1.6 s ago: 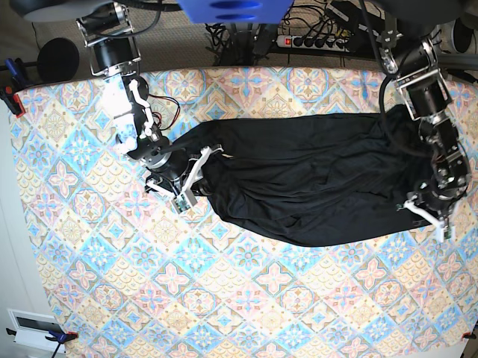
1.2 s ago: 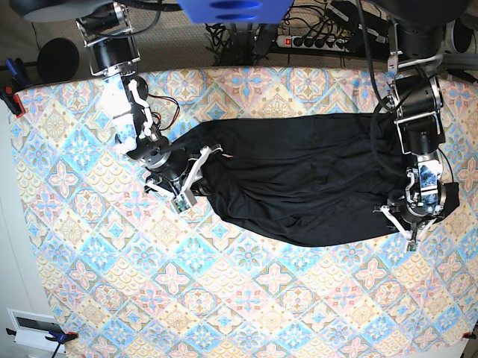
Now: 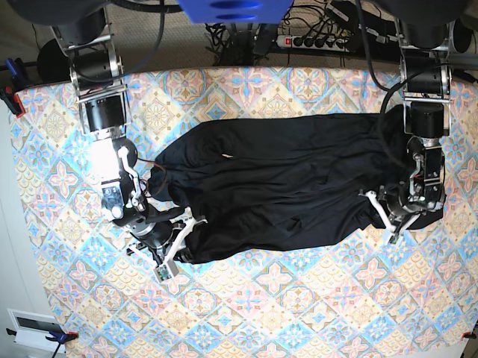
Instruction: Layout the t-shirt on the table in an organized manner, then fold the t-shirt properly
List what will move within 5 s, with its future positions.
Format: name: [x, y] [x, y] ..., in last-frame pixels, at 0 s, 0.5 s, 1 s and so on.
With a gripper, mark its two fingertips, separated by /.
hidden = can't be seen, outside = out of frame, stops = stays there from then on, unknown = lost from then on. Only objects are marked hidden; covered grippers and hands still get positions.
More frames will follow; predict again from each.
black t-shirt: [293, 181] [291, 183] [288, 184] [284, 200] [279, 226] [279, 247] [274, 234] [264, 222] [256, 211] [245, 196] [243, 192]
robot's left gripper: [370, 211]/[369, 211] [381, 203]/[371, 200] [380, 204]/[363, 202] [355, 212]/[354, 211] [362, 276]/[361, 276] [395, 319]/[394, 319] [396, 248]/[395, 248] [362, 164]/[361, 163] [314, 97]/[313, 96] [314, 82]/[304, 74] [355, 168]/[343, 165]
robot's right gripper: [188, 251]/[187, 251] [191, 270]/[189, 271] [191, 270]/[190, 270] [189, 269]/[188, 269] [168, 329]/[166, 329] outside [143, 336]/[142, 336] [125, 239]/[124, 239] [114, 203]/[113, 203] [101, 184]/[100, 184] [100, 185]/[99, 185]

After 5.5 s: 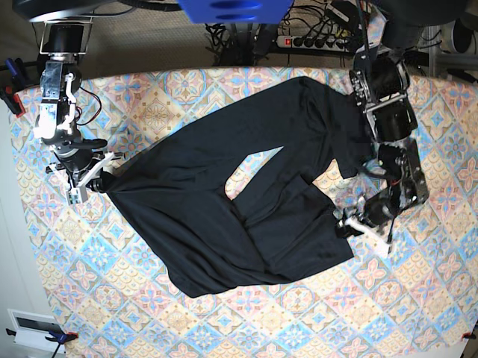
black t-shirt: [243, 192] [243, 192] [243, 192] [243, 192] [264, 200] [274, 201] [264, 187] [258, 176] [258, 172] stops
robot's left gripper: [349, 231]/[338, 233] [326, 237]/[316, 242] [355, 239]/[347, 246] [318, 237]/[309, 242] [351, 289]/[350, 289] [399, 343]/[398, 343] [392, 249]/[391, 248] [398, 168]/[397, 167] [428, 164]/[416, 162] [416, 204]/[404, 207] [384, 152]/[375, 150]
robot's right gripper: [101, 184]/[100, 184] [101, 185]/[100, 185] [101, 185]/[100, 185] [101, 185]/[100, 185] [102, 192]/[101, 192] [118, 196]/[117, 196] [111, 168]/[110, 168] [103, 131]/[102, 131] [104, 129]/[99, 129] [104, 141]/[96, 142] [104, 156]/[96, 157]

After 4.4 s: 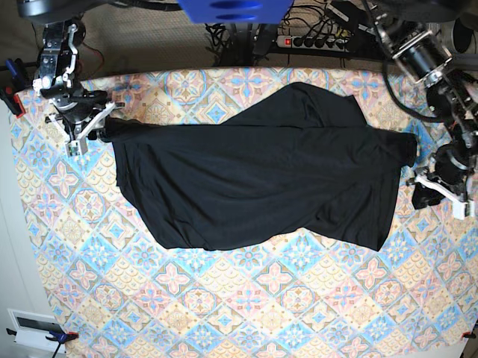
robot's left gripper: [428, 204]/[416, 207] [379, 166]/[368, 165] [382, 111]/[375, 108] [414, 170]/[407, 171] [390, 199]/[384, 201] [367, 204]/[363, 206] [380, 210]/[379, 210] [402, 167]/[401, 167] [432, 150]/[432, 150] [431, 148]/[416, 149] [398, 141]/[391, 141]
robot's right gripper: [106, 132]/[98, 133] [104, 156]/[96, 157] [117, 174]/[108, 175] [136, 192]/[128, 193] [137, 192]/[128, 194] [141, 191]/[132, 193] [141, 192]/[132, 193] [141, 191]/[132, 193] [165, 202]/[157, 204] [169, 194]/[161, 197] [169, 195]/[161, 198]

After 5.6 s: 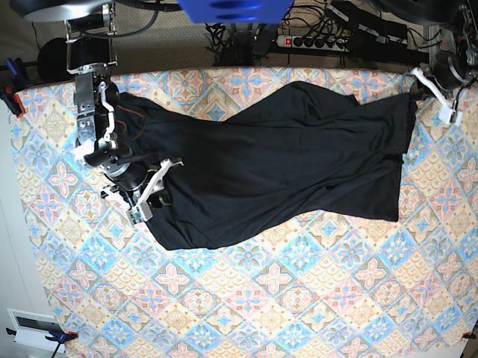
black t-shirt: [258, 160] [258, 160] [258, 159] [258, 159] [258, 159] [260, 155] [262, 151] [267, 147] [267, 147] stops
robot's left gripper: [412, 99]/[411, 99] [419, 81]/[418, 81] [425, 146]/[413, 144] [416, 184]/[405, 188] [400, 198]/[391, 204] [363, 194]/[362, 194] [415, 161]/[414, 161] [454, 134]/[453, 134] [452, 133]/[451, 132] stops
robot's right gripper: [168, 196]/[160, 199] [169, 196]/[161, 199] [169, 195]/[161, 198] [169, 198]/[161, 201] [168, 194]/[160, 196] [167, 198]/[159, 201] [170, 223]/[162, 226] [196, 238]/[187, 243] [237, 214]/[223, 225] [216, 220]/[202, 229] [199, 216]/[184, 223]

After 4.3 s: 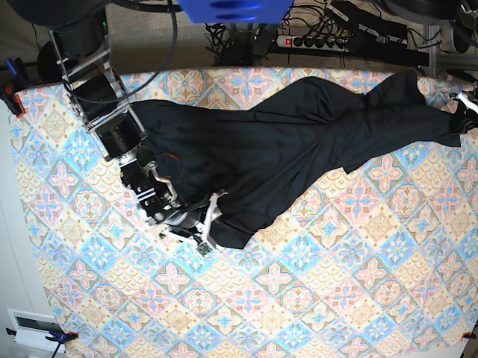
black t-shirt: [267, 148] [267, 150] [267, 152] [273, 162] [285, 160] [290, 153] [290, 153] [290, 153] [290, 153] [277, 151] [253, 147]
robot's left gripper: [451, 132]/[450, 131] [451, 132]/[450, 131] [451, 134]/[450, 134] [456, 165]/[455, 164] [475, 176]/[474, 176] [457, 152]/[454, 151] [456, 156]/[446, 157] [470, 161]/[462, 165] [465, 174]/[457, 177] [410, 207]/[400, 208] [320, 251]/[309, 247]
robot's right gripper: [219, 215]/[204, 224] [207, 219]/[193, 228] [193, 218]/[189, 220] [134, 264]/[133, 264] [67, 261]/[67, 261] [137, 214]/[136, 214] [184, 191]/[169, 199] [181, 195]/[164, 204] [176, 182]/[161, 189] [134, 158]/[133, 159] [92, 128]/[91, 128]

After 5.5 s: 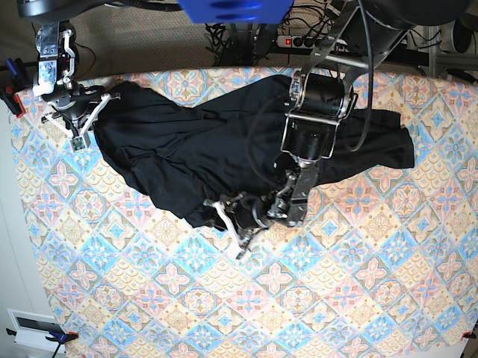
black t-shirt: [240, 145] [240, 146] [240, 150] [228, 151] [213, 149] [213, 150] [213, 151] [212, 157] [209, 167] [210, 167] [212, 161]
robot's left gripper: [216, 228]/[206, 223] [204, 219]/[204, 218] [273, 296]/[272, 296] [285, 277]/[285, 277] [262, 241]/[253, 239] [226, 232]/[216, 227] [216, 224]/[209, 221] [203, 271]/[202, 270] [191, 294]/[190, 293] [220, 285]/[215, 279] [213, 234]/[200, 222]
robot's right gripper: [94, 122]/[93, 123] [94, 123]/[93, 123] [93, 124]/[92, 124] [65, 140]/[64, 140] [56, 135]/[49, 135] [63, 142]/[55, 142] [63, 142]/[55, 142] [69, 144]/[60, 144] [120, 134]/[111, 137] [174, 160]/[165, 165] [184, 156]/[173, 163]

